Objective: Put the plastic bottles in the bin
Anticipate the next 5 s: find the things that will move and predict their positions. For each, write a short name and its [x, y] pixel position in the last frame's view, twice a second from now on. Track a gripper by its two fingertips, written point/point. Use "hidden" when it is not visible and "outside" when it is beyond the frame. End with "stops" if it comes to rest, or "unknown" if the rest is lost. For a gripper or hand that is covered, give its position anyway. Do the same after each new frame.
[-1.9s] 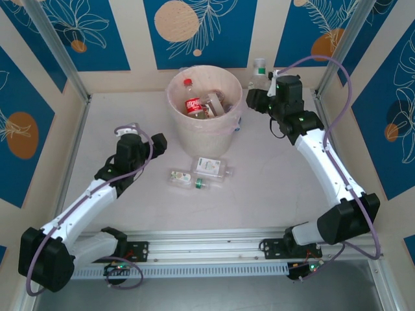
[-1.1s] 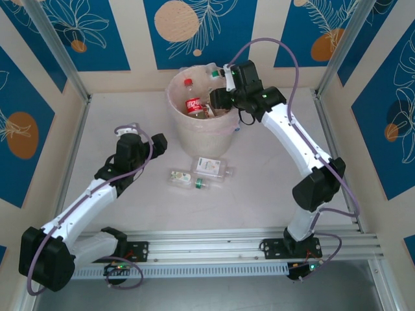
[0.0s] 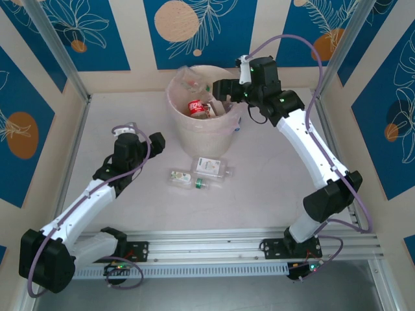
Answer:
clear bottle with white cap and green band: [196, 84] [196, 84] [202, 83] [207, 85] [207, 85] [207, 85] [205, 85] stops
bottle with blue label: [235, 118] [235, 118] [236, 117] [240, 115] [240, 116] [238, 116] [238, 116] [240, 116] [242, 118] [246, 120] [238, 115]
robot's left gripper: [138, 145]/[158, 136] [138, 146]/[159, 137] [136, 146]/[157, 136] [137, 147]/[157, 137] [140, 149]/[160, 140] [143, 151]/[162, 141] stops
robot's right gripper: [215, 87]/[237, 86] [189, 79]/[205, 78] [192, 75]/[209, 74] [193, 85]/[212, 80] [245, 75]/[268, 76] [249, 97]/[267, 103] [231, 100]/[246, 106] [228, 110]/[245, 114] [234, 115]/[248, 119] [238, 115]/[250, 119] [251, 92]/[264, 95]

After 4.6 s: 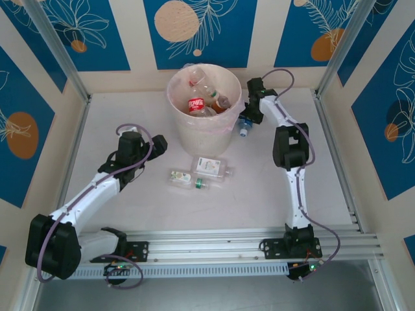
bottle with blue label: [246, 121] [236, 113] [225, 105] [215, 98] stops
small bottle with floral label and green band: [188, 180] [188, 180] [188, 180] [188, 180] [188, 180] [188, 180] [181, 171] [170, 159] [159, 146] [170, 87] [186, 84]
robot's left gripper: [142, 150]/[161, 140] [145, 151]/[164, 142] [152, 148]/[170, 142] [149, 153]/[168, 146] [147, 164]/[165, 153] [157, 182]/[174, 167] [166, 190]/[177, 169] [175, 183]/[180, 170] [149, 154]/[157, 145] [151, 65]/[165, 63] [180, 66]/[196, 67]
robot's right gripper: [240, 116]/[251, 120] [251, 88]/[265, 91] [231, 72]/[246, 70] [203, 77]/[224, 71] [209, 80]/[233, 74] [235, 106]/[260, 102] [258, 128]/[281, 128] [260, 131]/[284, 132] [262, 125]/[285, 127] [263, 123]/[285, 125] [262, 128]/[285, 132]

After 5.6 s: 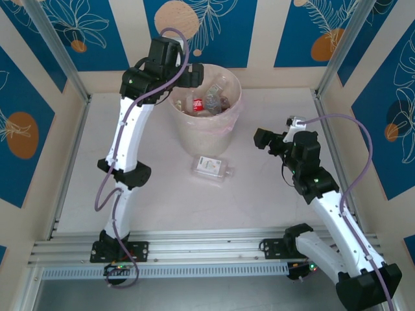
square clear bottle with white label: [211, 168] [211, 168] [211, 168] [209, 170] [208, 171] [209, 169] [210, 168] [207, 154] [199, 96] [197, 74] [198, 83]
robot's left gripper: [169, 69]/[196, 71] [166, 74]/[194, 81] [144, 70]/[174, 75] [139, 108]/[167, 108] [124, 123]/[149, 116] [123, 126]/[147, 117] [125, 130]/[147, 120] [128, 132]/[149, 122] [121, 136]/[142, 125] [116, 137]/[137, 125] [115, 139]/[135, 127]
robot's right gripper: [260, 129]/[283, 133] [227, 155]/[244, 143] [216, 176]/[225, 158] [210, 180]/[217, 161] [212, 185]/[217, 167] [213, 185]/[217, 167] [214, 183]/[220, 164] [212, 185]/[217, 163] [201, 106]/[217, 87] [190, 97]/[207, 85] [188, 94]/[210, 82]

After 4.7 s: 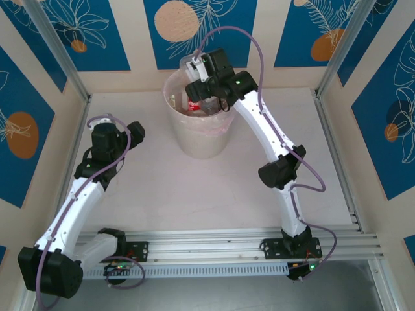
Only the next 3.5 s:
square clear bottle with white label: [197, 76] [198, 88] [193, 94] stops
robot's left gripper: [116, 139]/[136, 126] [116, 141]/[136, 129] [117, 142]/[137, 130] [109, 143]/[130, 130] [91, 168]/[113, 154] [109, 160]/[131, 154] [119, 152]/[141, 151] [117, 152]/[140, 150]
robot's right gripper: [192, 91]/[211, 80] [190, 91]/[214, 80] [183, 103]/[204, 93] [211, 102]/[235, 91] [289, 138]/[313, 146] [285, 153]/[306, 161] [274, 147]/[294, 152] [264, 144]/[284, 144]

